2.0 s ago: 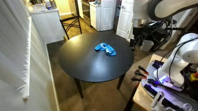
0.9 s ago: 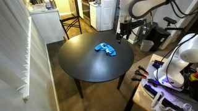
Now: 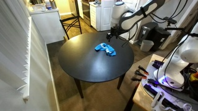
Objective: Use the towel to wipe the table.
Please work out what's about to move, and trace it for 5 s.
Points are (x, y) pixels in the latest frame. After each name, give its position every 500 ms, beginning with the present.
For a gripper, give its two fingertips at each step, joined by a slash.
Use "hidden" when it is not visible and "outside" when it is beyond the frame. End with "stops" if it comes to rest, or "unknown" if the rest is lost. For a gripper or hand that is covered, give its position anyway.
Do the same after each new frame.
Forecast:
blue towel: (106, 49) (106, 49) (106, 49) (106, 49) (106, 49) (106, 49) (106, 49) (103, 50) (99, 55) (105, 60) (116, 58)
gripper: (116, 39)/(109, 41) (116, 38)/(109, 41) (115, 41)/(109, 43) (112, 46)/(106, 47) (110, 48)/(104, 49) (111, 48)/(105, 48) (110, 48)/(107, 49) (106, 50)/(106, 50) (101, 55)/(100, 56) (106, 60)/(106, 61) (117, 57)/(117, 58)

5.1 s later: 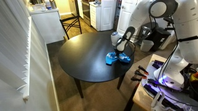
blue towel: (118, 58) (124, 53) (121, 55) (114, 60) (105, 68) (95, 68) (90, 60) (86, 52) (97, 44) (105, 41) (110, 41)
gripper: (119, 56)/(118, 57) (126, 51)/(126, 52) (122, 55)/(122, 55) (116, 59)/(116, 59) (108, 67)/(108, 68) (97, 68)/(96, 69) (87, 62)/(86, 62) (89, 49)/(88, 50) (101, 40)/(101, 40) (112, 38)/(111, 38) (116, 39)/(115, 39)

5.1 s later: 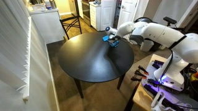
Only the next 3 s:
blue towel: (111, 41) (103, 46) (94, 50) (92, 51) (97, 49) (100, 48) (102, 47)
gripper: (115, 40)/(114, 40) (103, 44)/(102, 44) (93, 50)/(92, 50) (91, 51)/(90, 51) (97, 48)/(97, 48) (104, 47)/(103, 47) (107, 47)/(103, 48)

